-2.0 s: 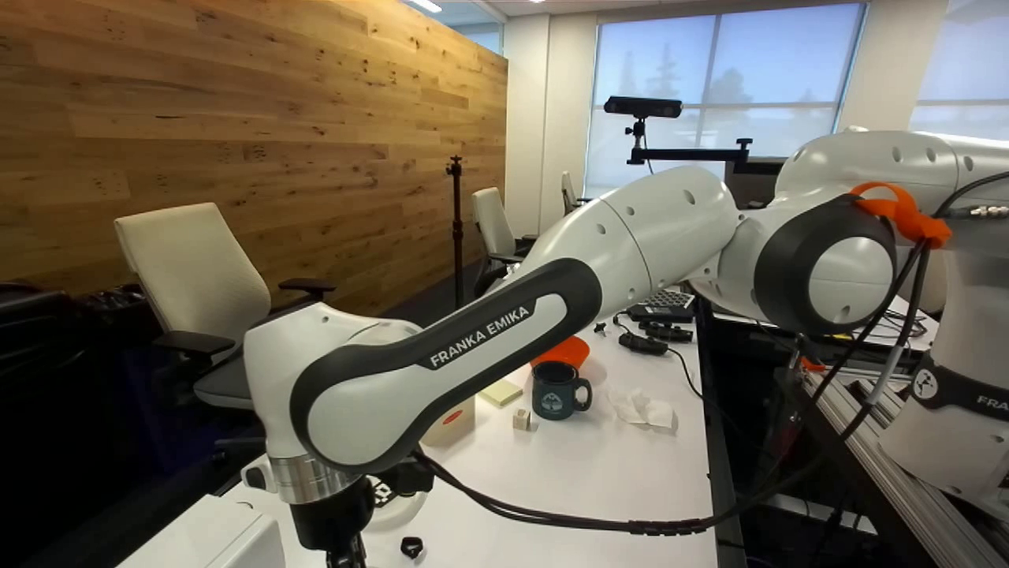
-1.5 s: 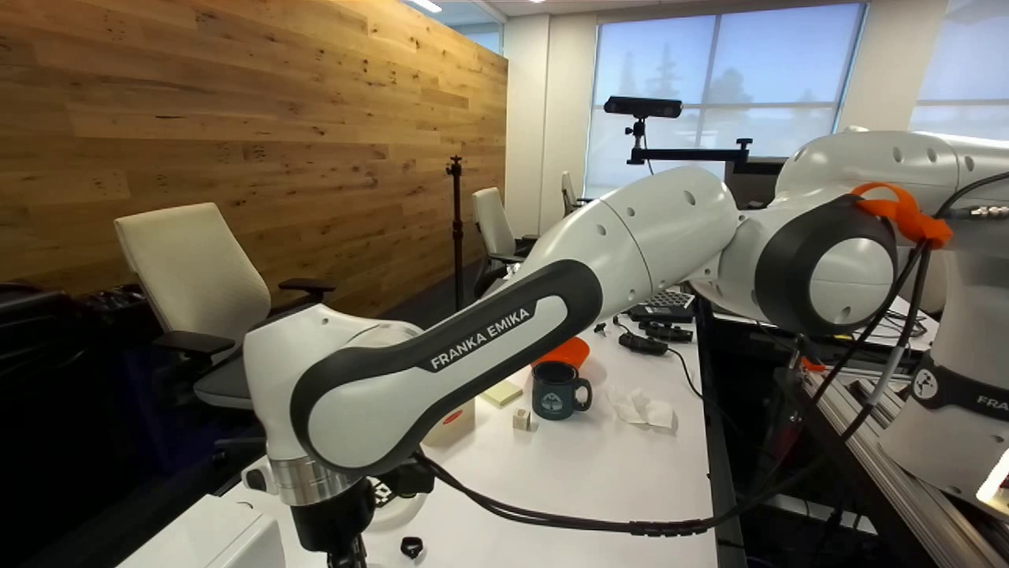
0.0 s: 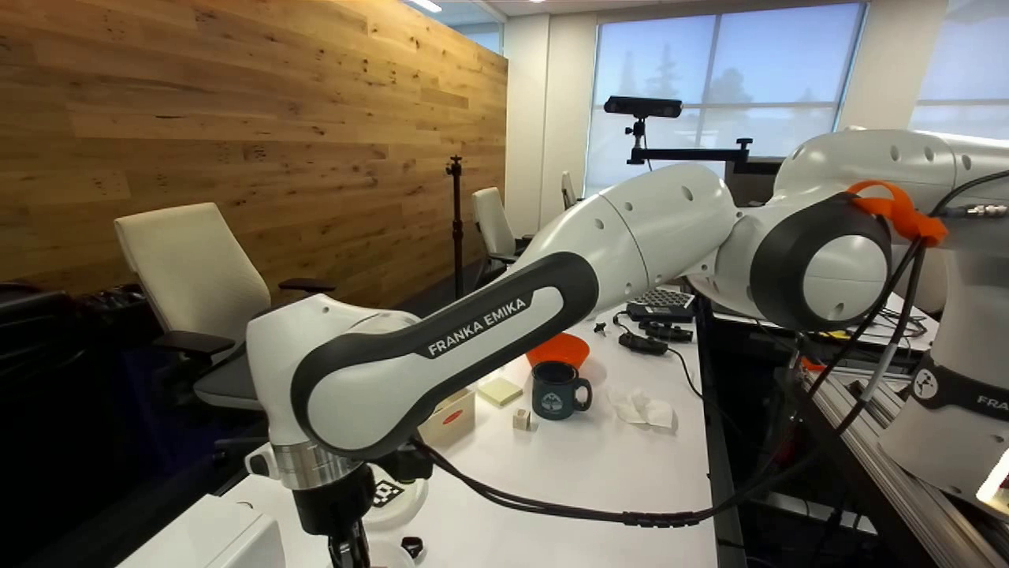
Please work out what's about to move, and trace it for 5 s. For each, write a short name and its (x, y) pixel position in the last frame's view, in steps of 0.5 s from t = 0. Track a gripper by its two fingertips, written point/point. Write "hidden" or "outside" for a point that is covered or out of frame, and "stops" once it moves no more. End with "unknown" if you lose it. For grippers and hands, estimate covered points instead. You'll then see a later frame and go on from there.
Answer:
small clear dish with red spotted centre: hidden hidden hidden hidden hidden (315, 502) (349, 473) (384, 467) (399, 467) hidden hidden
clear round container with pink label: (375, 563) (363, 563) (352, 562) (340, 561) stops
gripper: outside outside outside outside (286, 563)/(285, 566) (309, 499)/(308, 501) (340, 470)/(339, 472) (381, 478)/(380, 480) (397, 473)/(397, 475) (396, 477)/(396, 480) (389, 479)/(390, 482)

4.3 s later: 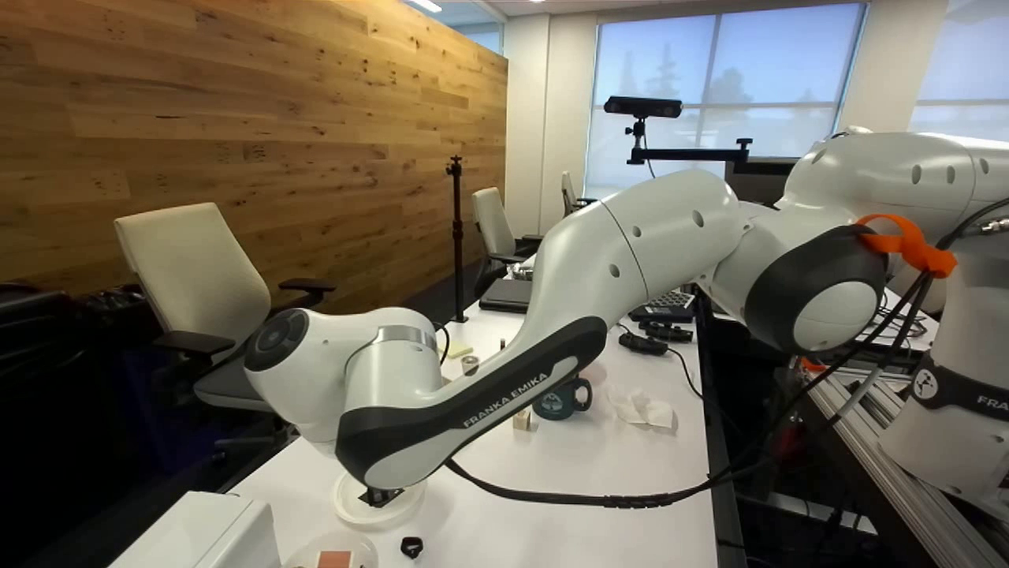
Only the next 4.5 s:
gripper: (397, 475)/(398, 478) (392, 478)/(392, 481) (387, 486)/(387, 488) (379, 485)/(381, 506) (333, 473)/(330, 528) (303, 487)/(291, 542) (320, 389)/(299, 419) (323, 312)/(285, 334) (334, 278)/(288, 293) (302, 258)/(253, 270)

